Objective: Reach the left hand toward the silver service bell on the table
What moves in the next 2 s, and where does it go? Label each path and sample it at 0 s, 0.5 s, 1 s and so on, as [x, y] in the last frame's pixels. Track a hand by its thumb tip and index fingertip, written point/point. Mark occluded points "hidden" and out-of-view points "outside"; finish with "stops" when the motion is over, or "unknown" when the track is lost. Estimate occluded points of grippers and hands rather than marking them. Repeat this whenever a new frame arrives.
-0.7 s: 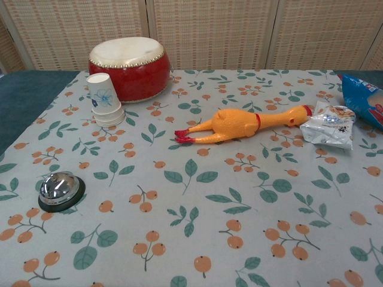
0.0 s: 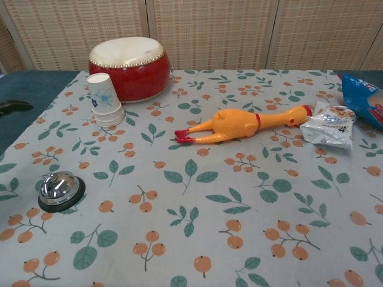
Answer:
left robot hand: [0, 135]/[33, 107] [47, 183]/[92, 157] [50, 187]/[93, 163] [47, 186]/[91, 162] outside

